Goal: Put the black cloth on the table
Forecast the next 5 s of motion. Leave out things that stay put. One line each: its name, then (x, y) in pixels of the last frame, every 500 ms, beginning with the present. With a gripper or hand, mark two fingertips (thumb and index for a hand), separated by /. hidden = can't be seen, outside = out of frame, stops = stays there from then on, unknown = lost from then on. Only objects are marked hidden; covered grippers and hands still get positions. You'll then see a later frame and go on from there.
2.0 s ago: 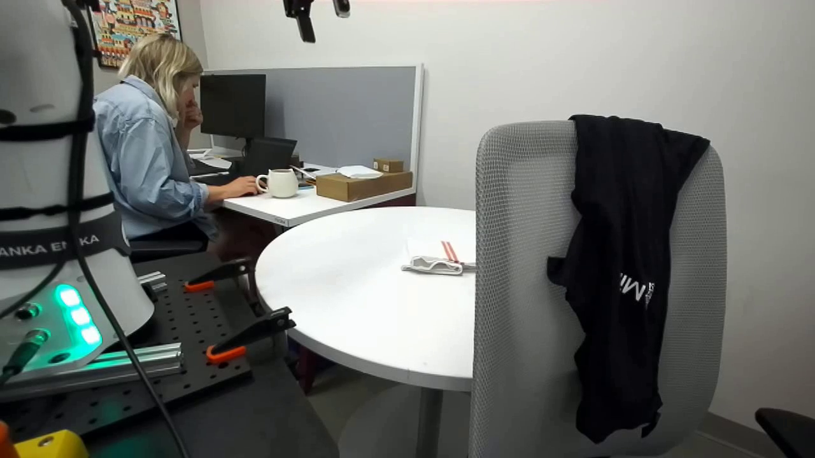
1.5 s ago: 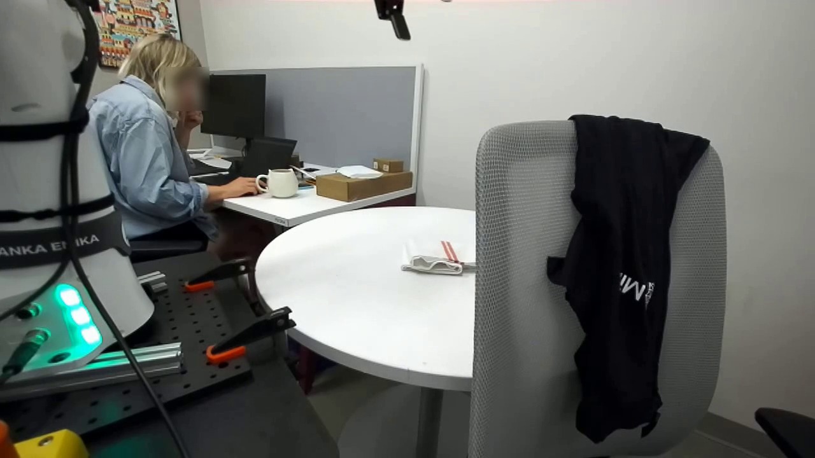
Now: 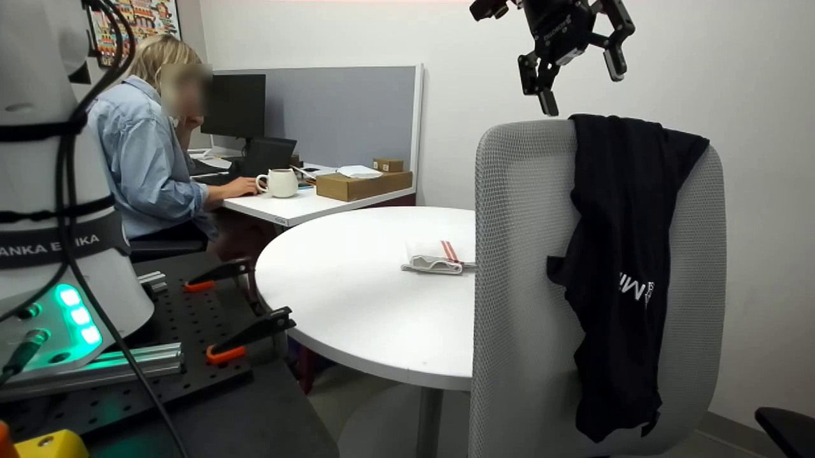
gripper: (617, 80)/(557, 114) (615, 99)/(559, 129) (597, 118)/(574, 130) (588, 122)/(577, 127) (590, 102)/(570, 113) (576, 81)/(574, 82) (592, 70)/(558, 90) (603, 76)/(547, 108) (596, 103)/(559, 122) (583, 118)/(578, 121) (583, 116)/(581, 116)

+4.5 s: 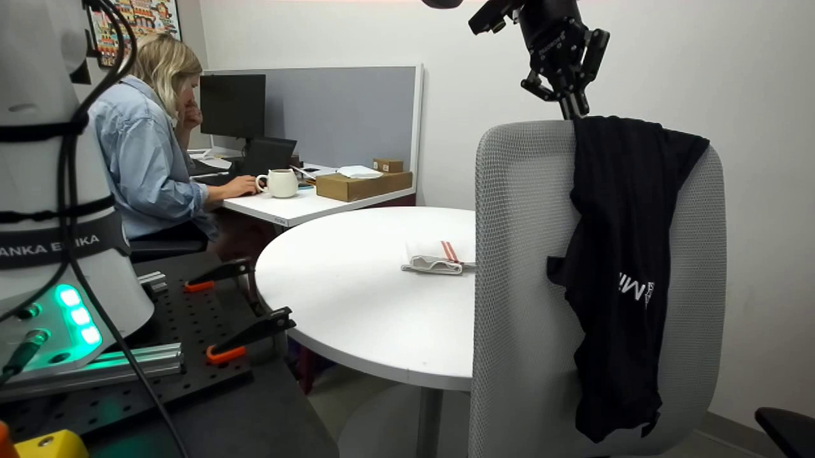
black T-shirt: (627, 261) (627, 260) (613, 214) (564, 157) (502, 98) (449, 83) (400, 97) (352, 112) (335, 137) (342, 172) (329, 183)
hand on the left: (187, 108)/(191, 99) (187, 108)/(191, 99) (204, 139)/(213, 136) (204, 139)/(206, 134) (197, 127)/(189, 117) (196, 121)/(186, 110) (197, 120)/(193, 110) (198, 119)/(200, 110) stops
gripper: (584, 118)/(579, 121) (583, 114)/(582, 115) (587, 35)/(585, 36) outside outside outside outside outside outside (328, 17)/(327, 17) (318, 40)/(317, 40)

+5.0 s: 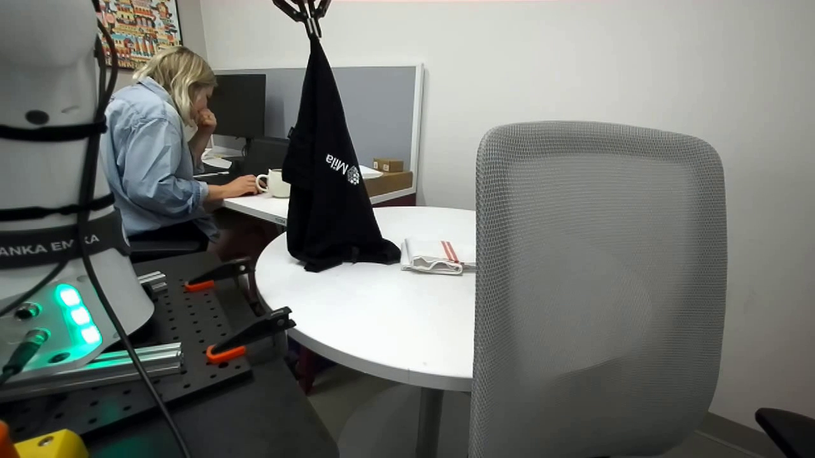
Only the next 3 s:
black T-shirt: (329, 183) (324, 186) (332, 213) (336, 230) (337, 238) stops
gripper: (318, 40)/(317, 40) (297, 39)/(296, 40) (333, 62)/(327, 64) (346, 50)/(325, 61) (366, 34)/(337, 46) (409, 40)/(379, 54) (410, 76)/(379, 82)

